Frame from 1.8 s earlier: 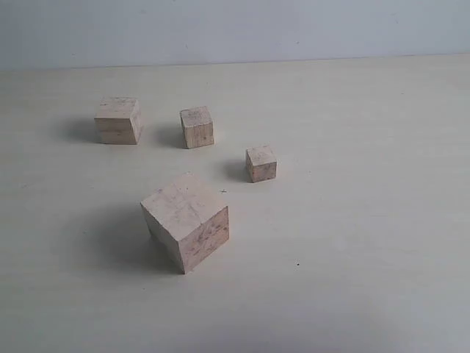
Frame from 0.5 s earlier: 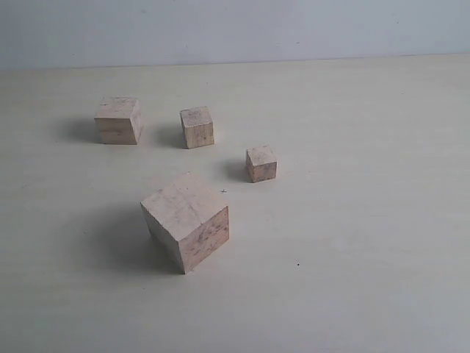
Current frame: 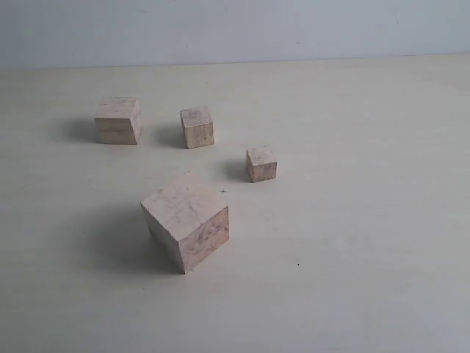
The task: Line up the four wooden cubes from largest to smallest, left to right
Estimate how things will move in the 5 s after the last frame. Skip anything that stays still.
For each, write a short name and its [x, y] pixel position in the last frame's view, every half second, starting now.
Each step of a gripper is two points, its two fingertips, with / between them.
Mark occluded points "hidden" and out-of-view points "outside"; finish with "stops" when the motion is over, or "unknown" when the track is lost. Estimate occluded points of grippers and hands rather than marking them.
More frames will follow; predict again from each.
largest wooden cube: [186, 222] [186, 222] [186, 222] [186, 222] [186, 222] [186, 222] [186, 222] [188, 221] [184, 211] [178, 139] [169, 134]
robot's right gripper: outside outside [239, 133]/[239, 133] [142, 134]/[190, 124] [158, 200]/[214, 166] [146, 194]/[204, 164] [145, 206]/[202, 167] [162, 243]/[218, 205] [159, 256]/[206, 217] [174, 122]/[202, 78] [181, 170]/[190, 127]

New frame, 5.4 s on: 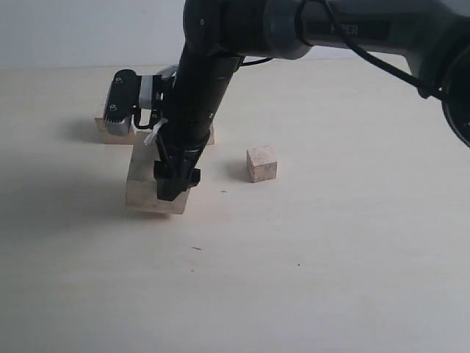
largest wooden cube: [159, 173] [172, 181] [168, 176] stops
robot's right gripper: [164, 196]/[169, 151] [176, 204]/[181, 159] [171, 199]/[177, 154] [170, 198]/[177, 153] [168, 200]/[176, 147] [100, 130]/[131, 80] [83, 75]/[123, 38] [101, 42]/[157, 36] [64, 39]/[120, 58] outside/[49, 27] [55, 49]/[120, 48]

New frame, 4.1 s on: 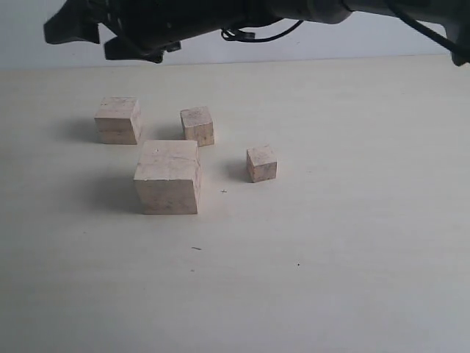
robot's right gripper: [40, 31]/[98, 51] outside/[71, 18] [65, 71]/[127, 68] [82, 75]/[139, 73] [84, 85]/[139, 87] [82, 61]/[140, 62] [80, 83]/[128, 63] [101, 104]/[128, 85] [104, 70]/[123, 50] [111, 60]/[129, 43] [110, 96]/[134, 63]

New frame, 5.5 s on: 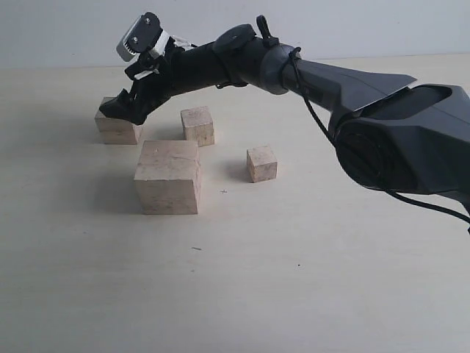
second-largest wooden cube: [118, 121] [118, 121] [117, 121] [112, 116] [96, 90] [123, 96] [190, 124] [251, 147] [235, 171] [224, 184] [223, 181]
robot's right gripper: [103, 109]/[127, 75] [107, 111]/[130, 79] [109, 125]/[131, 92] [111, 123]/[127, 98] [86, 79]/[105, 54] [111, 90]/[129, 65] [175, 113]/[187, 77] [247, 143]/[251, 112] [233, 177]/[236, 150] [230, 185]/[232, 155] [230, 182]/[233, 152]

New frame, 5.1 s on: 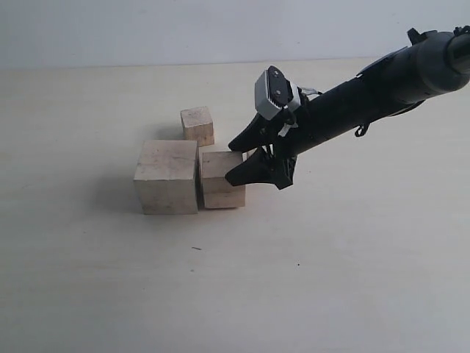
robot's right gripper: [230, 181]/[233, 152] [222, 182]/[226, 152] [222, 184]/[226, 154] [219, 182]/[224, 152] [219, 189]/[225, 151] [213, 140]/[229, 103] [172, 108]/[199, 84] [142, 37]/[189, 33] [166, 90]/[209, 84] [177, 116]/[217, 106] [185, 130]/[216, 123]

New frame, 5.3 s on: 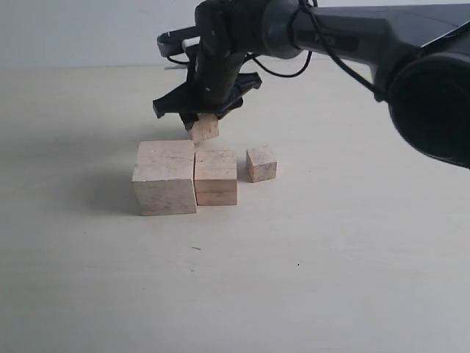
second-smallest wooden cube: [201, 122] [201, 44] [279, 118] [297, 171] [278, 192] [263, 183] [251, 176] [249, 179] stops
robot's right gripper: [186, 125]/[217, 116] [186, 48]/[222, 36] [302, 140]/[315, 116] [304, 171]/[303, 140] [282, 209]/[273, 180] [271, 188]/[266, 158] [264, 197]/[259, 169] [259, 196]/[255, 168] [258, 196]/[255, 168] [257, 196]/[255, 168] [259, 206]/[258, 170]

